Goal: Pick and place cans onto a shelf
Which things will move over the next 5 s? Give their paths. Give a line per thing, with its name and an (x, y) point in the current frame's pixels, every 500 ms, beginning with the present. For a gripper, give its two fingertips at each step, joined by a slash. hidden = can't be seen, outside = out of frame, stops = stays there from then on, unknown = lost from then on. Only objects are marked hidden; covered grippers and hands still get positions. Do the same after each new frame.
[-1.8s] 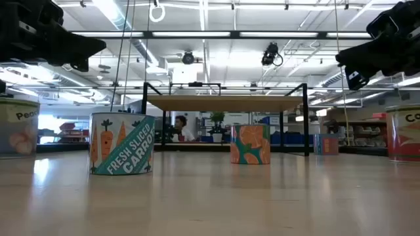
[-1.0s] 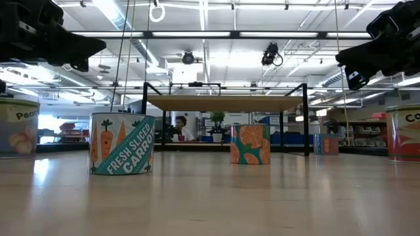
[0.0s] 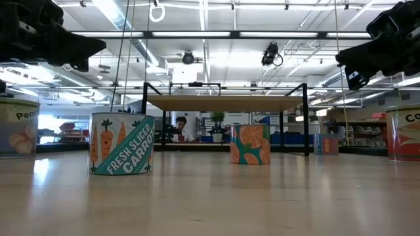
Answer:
robot's left gripper: (105, 46)/(104, 46) (106, 46)/(105, 45) (103, 31)/(102, 30) outside (34, 52)/(37, 51) (34, 78)/(39, 73) (45, 99)/(41, 98) (31, 89)/(29, 94) (1, 91)/(3, 95) (11, 101)/(19, 101) (20, 105)/(33, 108)

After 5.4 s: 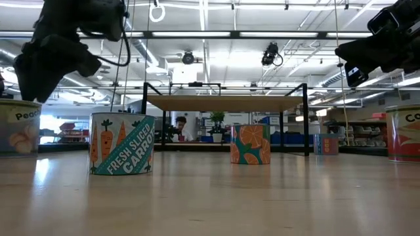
peaches can 1: (16, 128) (26, 127) (38, 129) (38, 129) (45, 129) (62, 129) (123, 60) (165, 37) (174, 72) (178, 85) (184, 86)
robot's left gripper: (28, 105)/(42, 103) (47, 101)/(64, 91) (39, 93)/(56, 93) (33, 99)/(52, 103) (37, 110)/(57, 115) (49, 129)/(67, 130) (106, 52)/(120, 35) (161, 38)/(174, 28) (169, 75)/(175, 72) (174, 86)/(180, 83) (174, 86)/(180, 83)
robot's right gripper: (338, 50)/(335, 53) (338, 50)/(335, 53) (338, 50)/(335, 53) (338, 50)/(335, 53) (338, 50)/(335, 53) (338, 50)/(335, 53) (338, 50)/(335, 53) (339, 50)/(336, 53) (336, 44)/(334, 47) (330, 19)/(328, 23) (325, 30)/(324, 34)

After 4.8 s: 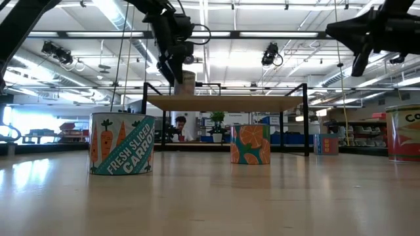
peaches can 2: hidden hidden hidden hidden hidden (415, 111) (288, 120) (202, 126) (192, 127) stops
robot's left gripper: (175, 86)/(181, 83) (169, 74)/(175, 70) (188, 24)/(195, 8) outside outside outside outside (145, 10)/outside (155, 82)/(148, 69) (190, 110)/(173, 106) (210, 119)/(197, 117)
robot's right gripper: (326, 29)/(325, 32) (324, 34)/(324, 37) (314, 9)/(314, 11) outside outside outside (316, 141)/(316, 142) (225, 115)/(225, 116) (282, 69)/(282, 69) (295, 65)/(295, 66) (291, 63)/(291, 63)

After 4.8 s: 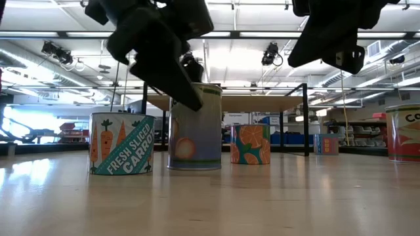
peaches can 2: (195, 127) (192, 127) (187, 54) (176, 52) (172, 74) (175, 77) stops
robot's left gripper: (212, 113)/(199, 109) (204, 115)/(196, 112) (204, 37)/(206, 21) (168, 52)/(182, 47) (169, 68)/(182, 65) (173, 73)/(187, 70) (174, 68)/(189, 67) (149, 53)/(160, 53) (146, 57)/(157, 58) (150, 69)/(161, 69) (155, 68)/(166, 67)
robot's right gripper: (292, 64)/(293, 65) (286, 62)/(286, 63) (268, 11)/(268, 11) (252, 3)/(252, 3) (243, 22)/(243, 23) (241, 23)/(242, 26) (241, 22)/(242, 26) (241, 21)/(243, 24) (242, 18)/(243, 22) stops

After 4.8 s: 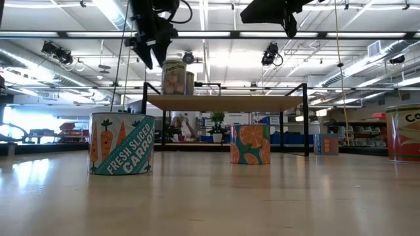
robot's left gripper: (152, 69)/(164, 68) (151, 67)/(161, 67) (150, 69)/(162, 66) (151, 67)/(163, 64) (138, 39)/(149, 33) (133, 41)/(143, 36) (134, 41)/(143, 36) (132, 41)/(142, 36) (149, 27)/(157, 17) outside outside
robot's right gripper: (241, 18)/(243, 22) (242, 17)/(243, 21) (242, 17)/(243, 21) (243, 21)/(245, 24) (204, 51)/(206, 51) (197, 68)/(198, 68) (192, 71)/(192, 71) (191, 68)/(192, 68) (240, 21)/(241, 21) (377, 42)/(375, 49) (404, 96)/(407, 100)

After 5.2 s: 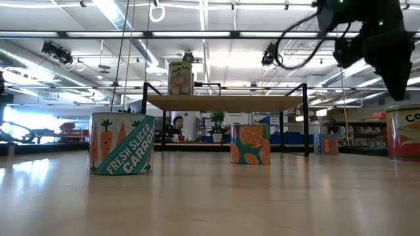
red and yellow corn can: (410, 133) (411, 129) hidden hidden hidden hidden hidden hidden hidden (417, 79) (273, 50)
robot's right gripper: (398, 99)/(403, 101) (407, 114)/(411, 112) outside outside outside outside outside outside outside outside (231, 28)/(239, 44)

